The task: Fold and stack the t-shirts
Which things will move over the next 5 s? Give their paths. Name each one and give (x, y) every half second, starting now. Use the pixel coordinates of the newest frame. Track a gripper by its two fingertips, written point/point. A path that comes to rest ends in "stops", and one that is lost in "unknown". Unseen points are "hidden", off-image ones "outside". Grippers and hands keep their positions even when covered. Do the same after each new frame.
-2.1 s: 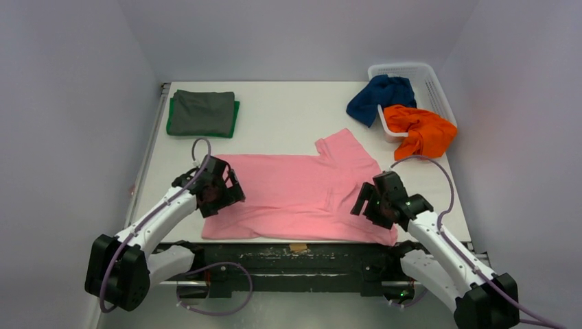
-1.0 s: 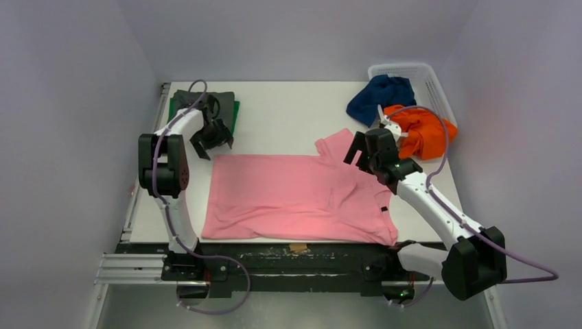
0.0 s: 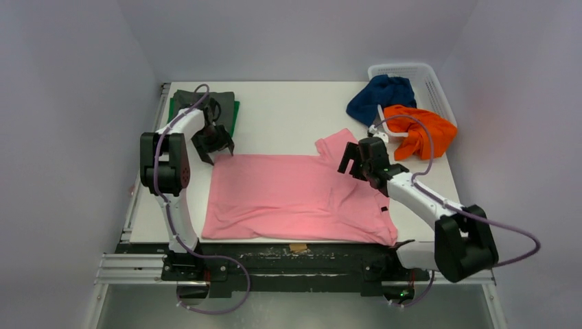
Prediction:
pink t-shirt: (302, 195) (303, 193) (308, 191) (311, 191) (317, 190) (320, 189) stops
robot's left gripper: (215, 164)/(231, 155) (216, 163)/(232, 155) (226, 156)/(240, 149) (225, 157)/(234, 153) (227, 158)/(248, 147) (228, 155)/(247, 146) (231, 157)/(250, 148) (235, 154)/(254, 148) (225, 151)/(242, 149) (230, 150)/(246, 151) (233, 154)/(249, 151)
robot's right gripper: (341, 165)/(362, 172) (343, 167)/(362, 177) (358, 170)/(378, 180) (362, 173)/(382, 183) (374, 170)/(393, 182) (382, 168)/(400, 181) (382, 170)/(400, 182) (384, 159)/(403, 172) (382, 159)/(401, 172) (381, 159)/(400, 170) (365, 145)/(385, 153)

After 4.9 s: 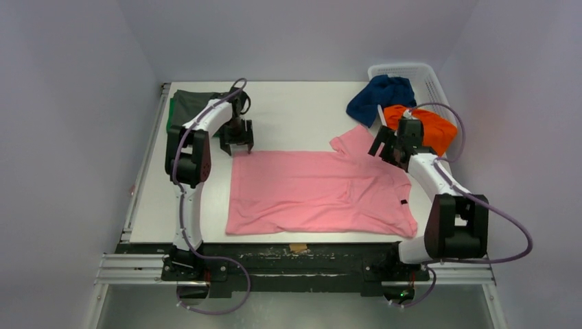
robot's left gripper: (233, 154)/(249, 152) (238, 154)/(253, 149) (244, 154)/(247, 153) (246, 153)/(246, 153) (246, 153)/(246, 153) (246, 153)/(246, 153) (245, 152)/(245, 152) (247, 164)/(247, 164) (237, 167)/(237, 167) (241, 148)/(241, 148) (236, 178)/(236, 178)
robot's right gripper: (371, 151)/(390, 160) (355, 143)/(374, 149) (356, 142)/(375, 148) (342, 125)/(358, 128) (347, 121)/(362, 124) (356, 129)/(358, 129) (361, 133)/(361, 133) (365, 145)/(365, 145) (373, 167)/(373, 167) (378, 142)/(378, 142) (376, 182)/(376, 182)

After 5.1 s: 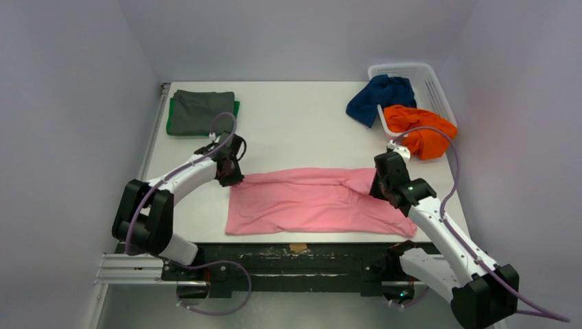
pink t-shirt: (318, 201) (318, 201) (318, 201) (318, 201) (316, 197) (311, 188) (294, 161) (298, 160) stops
robot's left gripper: (234, 183)/(238, 182) (225, 176)/(250, 166) (251, 183)/(272, 176) (250, 183)/(271, 175) (248, 185)/(269, 177) (243, 193)/(264, 184) (271, 206)/(293, 197) (293, 222)/(317, 220) (246, 214)/(271, 210) (263, 216)/(270, 215) (262, 220)/(268, 219)
robot's right gripper: (373, 188)/(377, 189) (353, 183)/(375, 191) (340, 178)/(361, 183) (328, 192)/(344, 193) (343, 189)/(364, 196) (333, 152)/(351, 160) (287, 103)/(301, 107) (284, 101)/(299, 103) (310, 109)/(329, 109) (313, 207)/(328, 206) (308, 228)/(321, 226)

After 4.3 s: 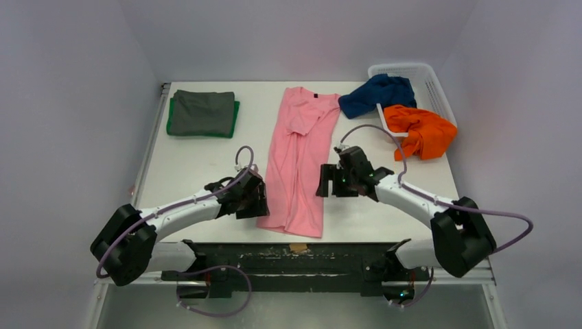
pink t-shirt: (299, 161) (299, 161) (299, 161) (300, 166) (299, 173) (299, 164) (300, 158) (300, 152) stops
robot's left gripper: (256, 215)/(269, 213) (262, 219)/(269, 218) (260, 224)/(266, 223) (270, 225)/(270, 225) (265, 247)/(265, 247) (276, 198)/(276, 198) (282, 160)/(282, 160) (269, 144)/(289, 142) (254, 181)/(276, 177) (264, 187)/(273, 185) (261, 194)/(271, 191)
robot's right gripper: (318, 192)/(336, 192) (312, 226)/(326, 224) (308, 230)/(320, 228) (316, 233)/(316, 233) (322, 243)/(322, 243) (318, 201)/(318, 201) (320, 170)/(320, 170) (316, 149)/(328, 155) (321, 178)/(337, 182) (317, 193)/(326, 194) (318, 196)/(325, 197)

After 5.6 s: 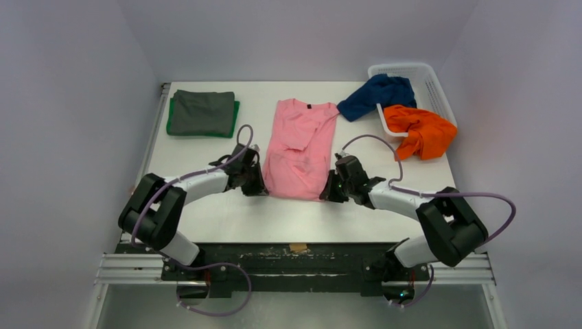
pink t-shirt: (300, 151) (300, 167) (301, 174) (303, 163) (304, 157) (305, 154) (305, 154) (303, 153) (282, 147) (247, 126) (234, 109)
robot's left gripper: (267, 193)/(267, 193) (263, 222)/(263, 222) (265, 213)/(265, 213) (270, 160)/(270, 160) (275, 137)/(275, 137) (268, 130)/(287, 127) (267, 155)/(287, 152) (291, 153)/(291, 153) (269, 142)/(269, 142) (225, 106)/(225, 106) (221, 81)/(221, 81)
robot's right gripper: (321, 198)/(321, 198) (326, 222)/(326, 222) (329, 214)/(329, 214) (337, 163)/(337, 163) (337, 143)/(337, 143) (330, 131)/(342, 136) (340, 142)/(358, 150) (343, 148)/(361, 154) stops

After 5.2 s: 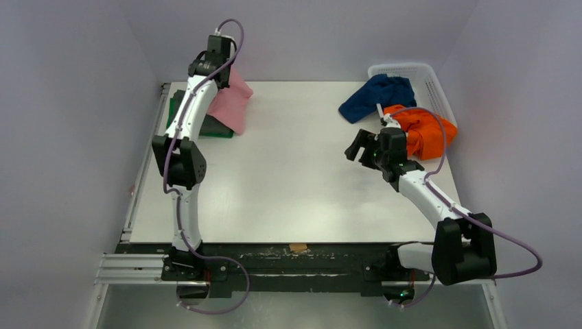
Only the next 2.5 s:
pink t-shirt: (227, 101) (218, 98) (210, 99) (204, 105) (199, 108) (199, 108)
robot's left gripper: (214, 82)/(215, 82) (207, 73)/(207, 73) (189, 85)/(189, 85) (166, 99)/(190, 98) (202, 103)/(228, 97) (233, 185)/(256, 184)
robot's right gripper: (347, 151)/(365, 157) (347, 151)/(366, 157) (347, 151)/(366, 157) (348, 151)/(367, 158) (358, 152)/(378, 160) (363, 174)/(383, 182)

